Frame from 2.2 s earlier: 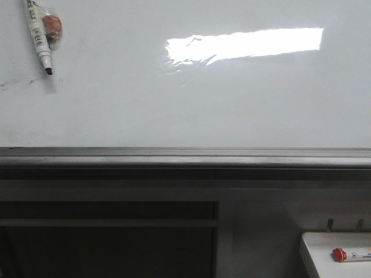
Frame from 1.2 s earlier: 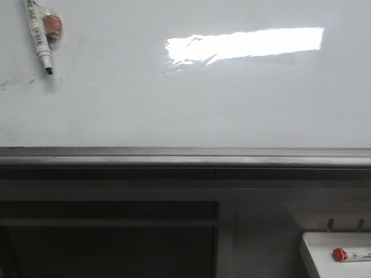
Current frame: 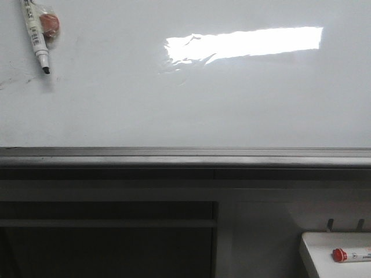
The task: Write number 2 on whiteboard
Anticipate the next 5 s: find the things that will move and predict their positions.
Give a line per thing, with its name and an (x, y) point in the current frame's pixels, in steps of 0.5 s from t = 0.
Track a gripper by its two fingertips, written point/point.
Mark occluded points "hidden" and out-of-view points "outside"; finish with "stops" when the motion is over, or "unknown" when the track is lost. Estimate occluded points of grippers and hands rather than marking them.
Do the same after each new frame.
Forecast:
black-tipped white marker with taped red magnet: (39, 30) (39, 30) (39, 30) (43, 30) (16, 13) hidden hidden hidden hidden hidden (98, 3)
left gripper: outside outside (50, 32)/(13, 49) (56, 47)/(26, 61) (42, 24)/(23, 34) outside outside outside outside outside outside

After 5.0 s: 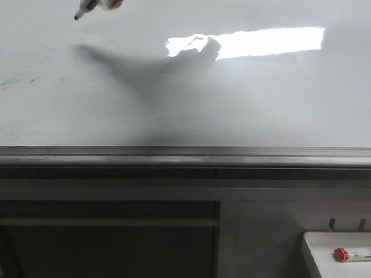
black-tipped white marker with taped red magnet: (98, 3) (128, 10) (164, 15) (145, 48) (114, 87) (202, 73) (223, 30) hidden hidden hidden hidden
right gripper: outside (145, 5)/(154, 6) (169, 5)/(179, 6) (148, 39)/(160, 39) (112, 77)/(125, 78) (205, 62)/(216, 64) outside outside outside outside outside

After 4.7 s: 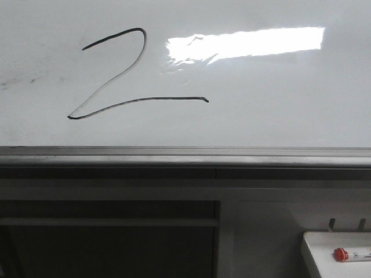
left gripper: outside outside outside outside outside outside outside (48, 37)/(29, 41) (55, 36)/(31, 41) (55, 29)/(11, 39) outside

